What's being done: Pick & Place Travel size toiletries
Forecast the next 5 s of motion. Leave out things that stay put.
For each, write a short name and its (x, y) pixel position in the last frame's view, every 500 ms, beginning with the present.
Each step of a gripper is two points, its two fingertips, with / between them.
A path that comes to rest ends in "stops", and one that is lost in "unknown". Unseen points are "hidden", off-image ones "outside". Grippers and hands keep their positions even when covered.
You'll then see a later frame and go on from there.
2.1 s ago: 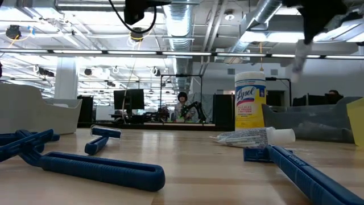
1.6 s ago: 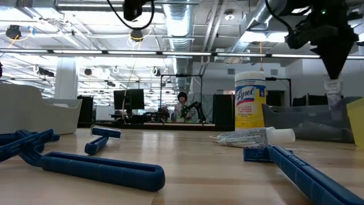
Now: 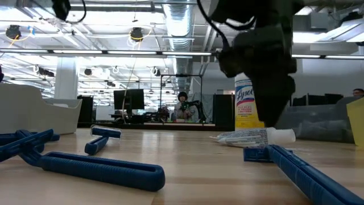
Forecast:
small white toothpaste tube: (245, 136) (245, 136) (245, 136) (243, 136) (243, 110) (249, 73) (268, 76) (280, 94) (294, 110) (298, 125) (298, 125)
robot's left gripper: outside (96, 18)/(96, 18) (98, 30)/(98, 30) (98, 29)/(98, 29) (98, 29)/(98, 28) (101, 36)/(101, 35) (102, 37)/(102, 36) (101, 34)/(101, 33) outside outside (91, 6)/(91, 5)
robot's right gripper: (264, 120)/(270, 126) (264, 129)/(270, 133) (261, 134)/(265, 136) (269, 151)/(271, 150) (248, 114)/(249, 114) (261, 68)/(263, 69) (280, 83)/(282, 83) (295, 101)/(297, 100) (301, 103)/(308, 102) (291, 99)/(306, 98) (281, 93)/(295, 94)

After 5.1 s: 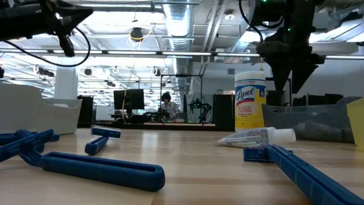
robot's left gripper: (93, 11)/(93, 10) (93, 30)/(93, 29) (95, 24)/(95, 24) outside outside (71, 17)/(71, 16) (57, 38)/(55, 37) (57, 27)/(55, 26) (66, 22)/(65, 22) (43, 8)/(41, 8) (49, 13)/(47, 12)
robot's right gripper: (278, 92)/(293, 94) (255, 80)/(270, 88) (253, 77)/(267, 86) (249, 75)/(263, 84) (244, 71)/(258, 82) (238, 67)/(252, 79) (239, 65)/(253, 78) (234, 77)/(243, 89) (238, 95)/(242, 100) (239, 91)/(247, 98) (249, 100)/(259, 105)

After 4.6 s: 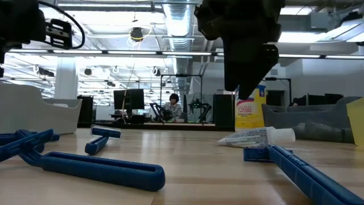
small white toothpaste tube: (258, 138) (258, 138) (258, 138) (258, 138) (258, 138) (259, 136) (257, 105) (282, 86) (306, 98) (316, 118) (318, 122)
blue disposable razor: (301, 174) (301, 174) (301, 174) (301, 174) (301, 174) (301, 174) (301, 174) (301, 174) (301, 174) (301, 174) (294, 174)
robot's left gripper: (37, 7)/(35, 6) (77, 30)/(76, 29) (97, 45)/(97, 44) (97, 51)/(97, 51) (97, 50)/(96, 50) (94, 40)/(93, 40) (91, 38)/(90, 38) stops
robot's right gripper: (233, 89)/(243, 98) (255, 102)/(264, 107) (289, 129)/(291, 125) (279, 145)/(283, 141) (275, 145)/(278, 142) (292, 146)/(291, 145) (281, 120)/(281, 120) (298, 76)/(300, 76) (312, 95)/(319, 92) (253, 66)/(271, 75) (216, 54)/(244, 66)

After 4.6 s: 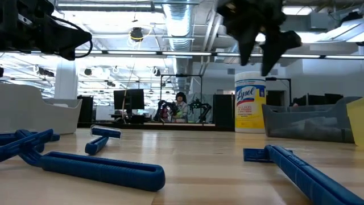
blue disposable razor: (301, 174) (292, 174) (282, 174) (285, 174) (296, 158) (287, 68) (275, 20) hidden hidden hidden hidden
robot's right gripper: (246, 66)/(264, 75) (211, 50)/(244, 64) (241, 124)/(298, 127) (257, 159)/(285, 157) (271, 155)/(275, 154) (265, 70)/(267, 70) (296, 39)/(297, 39) outside outside (211, 6)/(235, 33) outside

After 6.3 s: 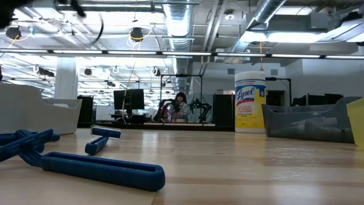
blue disposable razor: (101, 140) (101, 140) (101, 140) (101, 140) (101, 140) (104, 139) (108, 133) (115, 110) (148, 54) (168, 3) hidden
robot's left gripper: outside outside (158, 56)/(155, 40) (120, 117)/(116, 114) (115, 121)/(106, 121) (114, 144)/(105, 149) (112, 141)/(109, 142) (122, 125)/(122, 125) (148, 73)/(148, 72) (169, 8)/(169, 7) outside

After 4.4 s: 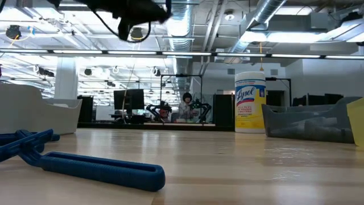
robot's left gripper: (166, 19)/(167, 17) outside outside outside outside (171, 0)/outside (141, 4)/outside outside (72, 35)/outside (42, 125)/outside (55, 156)/(14, 161)
robot's right gripper: outside outside outside outside outside outside (354, 36)/(349, 37) outside outside outside outside

